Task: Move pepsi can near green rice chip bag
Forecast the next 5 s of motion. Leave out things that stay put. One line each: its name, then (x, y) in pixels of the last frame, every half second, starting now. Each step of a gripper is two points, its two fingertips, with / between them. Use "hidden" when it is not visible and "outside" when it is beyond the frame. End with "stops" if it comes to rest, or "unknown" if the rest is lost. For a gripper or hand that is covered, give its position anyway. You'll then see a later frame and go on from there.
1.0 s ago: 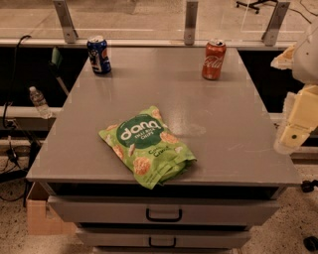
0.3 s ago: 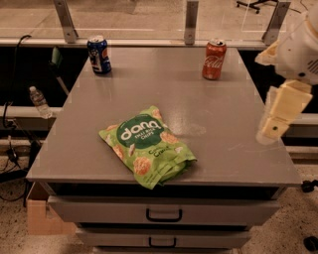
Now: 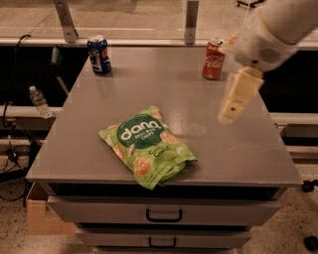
blue pepsi can: (99, 55) (99, 55) (99, 55) (99, 55) (99, 55) (99, 55) (99, 55) (100, 54) (102, 53) (112, 51) (121, 61)
robot gripper: (224, 120)/(220, 49) (166, 89)/(166, 25) (133, 77)/(137, 18) (111, 74)/(121, 19) (90, 71)/(104, 20) (84, 65)/(109, 26) (81, 64)/(106, 33) (83, 62)/(102, 40) (92, 54)/(98, 44) (101, 54)/(108, 43) (111, 64)/(118, 52)

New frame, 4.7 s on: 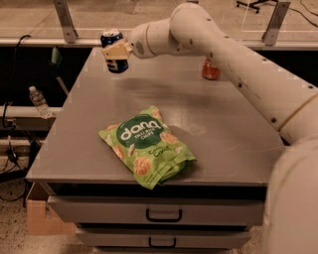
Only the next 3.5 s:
blue pepsi can: (115, 51) (125, 65) (130, 78) (130, 86) (127, 87) stops
robot gripper: (104, 54)/(111, 43) (114, 69)/(121, 56) (120, 83)/(126, 68) (120, 91)/(126, 76) (117, 92)/(124, 76) (115, 98)/(130, 73) (119, 106)/(145, 68) (124, 110)/(155, 66)

